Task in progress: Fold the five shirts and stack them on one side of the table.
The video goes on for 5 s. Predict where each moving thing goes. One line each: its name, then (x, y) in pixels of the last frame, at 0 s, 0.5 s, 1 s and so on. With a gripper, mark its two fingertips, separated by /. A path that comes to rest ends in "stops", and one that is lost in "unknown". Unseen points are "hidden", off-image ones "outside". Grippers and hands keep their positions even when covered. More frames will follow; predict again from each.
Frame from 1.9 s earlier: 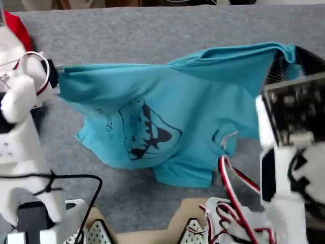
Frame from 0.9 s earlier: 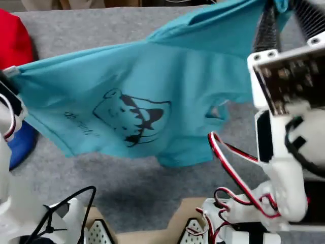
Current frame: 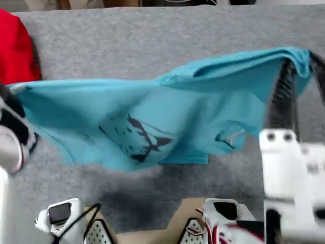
teal printed T-shirt: (165, 108) (160, 108) (154, 108) (149, 108) (147, 96) (144, 91) (140, 88) (145, 99) (146, 105) (147, 110) (149, 116)
left gripper: (13, 89)/(9, 92) (44, 85)/(40, 89) (74, 81)/(70, 85) (83, 71)/(79, 74) (82, 48)/(77, 51) (74, 45)/(69, 48) (63, 46)/(59, 49) (65, 71)/(60, 73) (65, 81)/(61, 83) (66, 91)/(61, 92) (66, 101)/(62, 102)
right gripper: (288, 59)/(310, 53) (246, 42)/(262, 39) (205, 25)/(213, 24) (188, 29)/(194, 28) (183, 12)/(190, 11) (177, 9)/(183, 8) (170, 11)/(176, 10) (182, 24)/(188, 23) (190, 36)/(196, 35) (199, 48)/(204, 47) (207, 60)/(212, 59)

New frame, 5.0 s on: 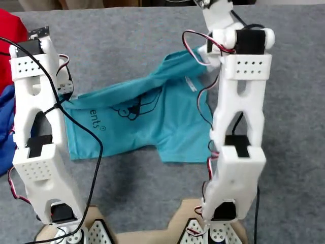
teal printed T-shirt: (149, 116) (148, 119) (148, 121) (148, 122) (148, 123) (148, 123) (147, 124) (145, 125) (143, 127) stops
left gripper: (66, 101)/(62, 102) (71, 114)/(66, 115) (74, 131)/(70, 130) (75, 141)/(71, 140) (75, 147)/(71, 145) (76, 152)/(67, 151) (77, 157)/(64, 157) (78, 148)/(62, 149) (79, 136)/(60, 137) (78, 127)/(62, 126) (78, 123)/(66, 120)
right gripper: (207, 60)/(212, 59) (208, 95)/(213, 94) (209, 122)/(214, 121) (210, 135)/(215, 133) (209, 141)/(214, 140) (210, 142)/(216, 140) (211, 143)/(218, 140) (212, 140)/(221, 136) (213, 137)/(226, 131) (205, 114)/(219, 107) (193, 87)/(206, 82)

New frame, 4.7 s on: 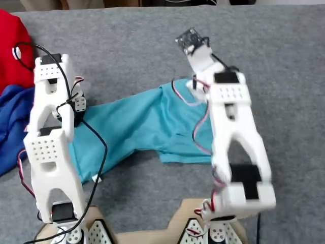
left gripper: (78, 125)/(64, 121) (78, 123)/(68, 120) (77, 121)/(72, 119) (77, 116)/(73, 115) (77, 108)/(73, 108) (73, 106)/(69, 106) (69, 103)/(65, 104) (69, 96)/(62, 97) (72, 101)/(64, 101) (73, 128)/(66, 128) (74, 156)/(66, 156)
right gripper: (197, 93)/(210, 87) (191, 83)/(204, 79) (196, 87)/(203, 84) (199, 85)/(205, 83) (189, 85)/(195, 83) (190, 89)/(197, 87) (196, 84)/(203, 82) (196, 73)/(206, 69) (187, 84)/(198, 78) (180, 125)/(192, 116) (177, 143)/(192, 132)

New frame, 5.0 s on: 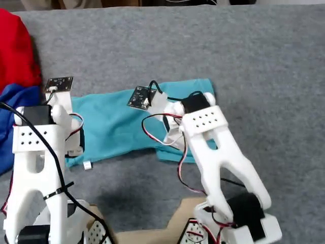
right gripper: (177, 143)/(192, 132) (178, 142)/(199, 128) (179, 143)/(201, 128) (179, 146)/(199, 131) (178, 138)/(196, 126) (176, 140)/(187, 133) (174, 149)/(181, 145) (173, 159)/(180, 155) (181, 147)/(191, 140) (186, 129)/(197, 121) (187, 110)/(197, 104)

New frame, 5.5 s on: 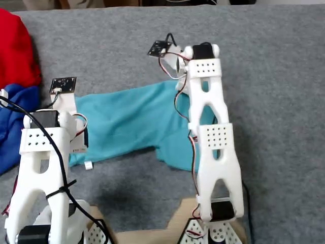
left gripper: (77, 152)/(70, 152) (77, 152)/(70, 152) (77, 152)/(70, 152) (77, 151)/(70, 151) (77, 137)/(67, 138) (75, 131)/(66, 132) (73, 134)/(65, 135) (72, 138)/(59, 139) (76, 166)/(60, 167) (79, 180)/(64, 181) (82, 173)/(64, 177)
right gripper: (188, 92)/(196, 87) (186, 88)/(194, 84) (185, 85)/(192, 81) (177, 90)/(185, 85) (202, 86)/(209, 82) (212, 86)/(219, 82) (211, 88)/(219, 84) (213, 101)/(223, 96) (213, 137)/(226, 132) (208, 156)/(224, 149) (207, 154)/(223, 146)

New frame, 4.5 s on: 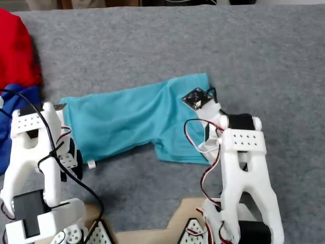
left gripper: (79, 180)/(64, 181) (82, 173)/(64, 177) (82, 163)/(66, 166) (88, 163)/(71, 167) (90, 165)/(73, 169) (86, 164)/(74, 167) (79, 161)/(73, 162) (86, 160)/(69, 165) (84, 164)/(68, 169) (79, 167)/(71, 169) (71, 154)/(66, 155)
right gripper: (208, 156)/(224, 149) (207, 154)/(223, 146) (206, 157)/(222, 149) (206, 157)/(221, 150) (206, 157)/(216, 152) (206, 156)/(212, 154) (206, 156)/(212, 154) (206, 156)/(212, 154) (206, 156)/(212, 154) (206, 156)/(212, 154) (209, 152)/(214, 149)

